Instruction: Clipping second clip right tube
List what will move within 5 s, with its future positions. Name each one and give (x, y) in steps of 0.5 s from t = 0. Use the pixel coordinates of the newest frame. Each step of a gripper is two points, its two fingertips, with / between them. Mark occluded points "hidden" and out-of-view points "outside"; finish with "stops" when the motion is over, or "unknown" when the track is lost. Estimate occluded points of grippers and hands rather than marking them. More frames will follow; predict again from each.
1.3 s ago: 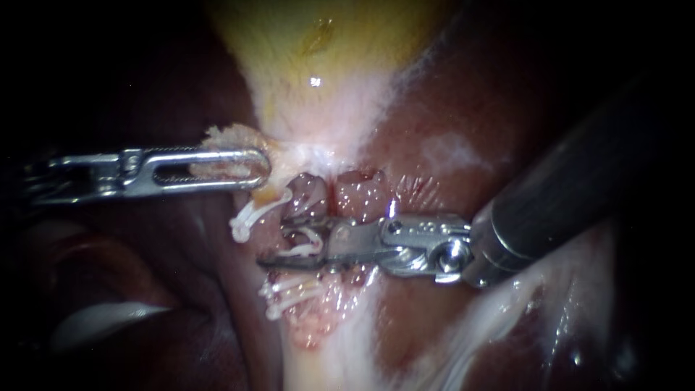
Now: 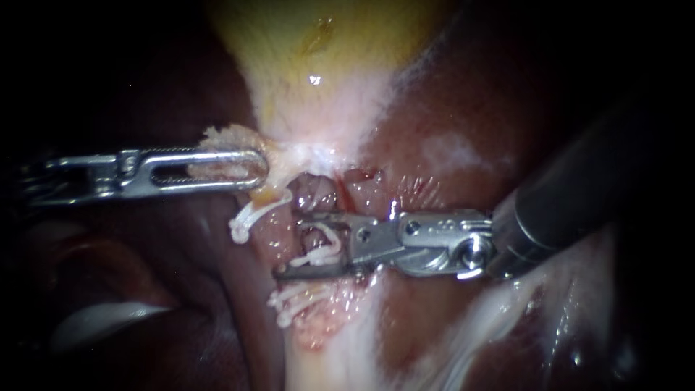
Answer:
white surgical clip: (319, 243) (342, 247) (361, 246) (378, 243) (374, 243) (355, 249) (331, 258) (326, 267) stops
right gripper: (301, 218)/(274, 275) (316, 222)/(299, 280) (332, 221)/(319, 281) (347, 218)/(336, 278) (348, 218)/(331, 277) (333, 223)/(312, 279) (301, 236)/(293, 291) (294, 247)/(289, 299) (288, 254)/(287, 303) (286, 259)/(287, 295) (285, 266)/(286, 279)

